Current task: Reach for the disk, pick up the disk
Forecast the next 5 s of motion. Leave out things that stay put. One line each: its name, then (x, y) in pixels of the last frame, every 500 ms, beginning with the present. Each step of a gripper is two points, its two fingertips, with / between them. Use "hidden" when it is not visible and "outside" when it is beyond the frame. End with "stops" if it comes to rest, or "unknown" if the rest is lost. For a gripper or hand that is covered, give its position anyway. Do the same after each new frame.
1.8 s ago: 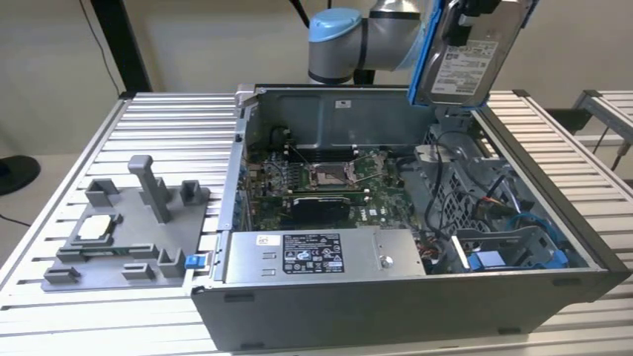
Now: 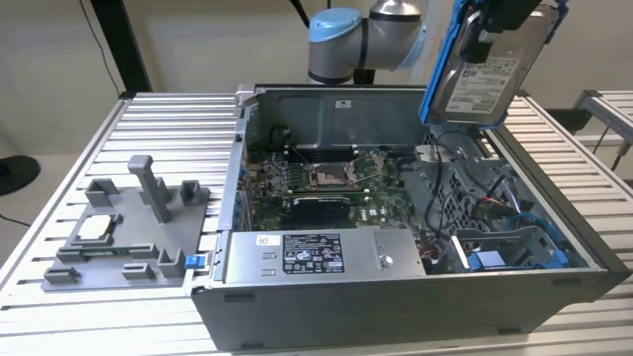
hard disk in blue caddy: (489, 61) (498, 72) (508, 83) (519, 95) (529, 108) (540, 121) (550, 133) (553, 137) (555, 140) (558, 143) (561, 146)
robot gripper: (473, 61)/(470, 52) (482, 72)/(479, 63) (492, 84)/(488, 74) (506, 98)/(500, 87) (519, 112)/(513, 100) (533, 126)/(525, 113) (546, 139)/(537, 126) (550, 143)/(541, 129) (554, 146)/(544, 133) (558, 150)/(547, 136) (562, 153)/(551, 139)

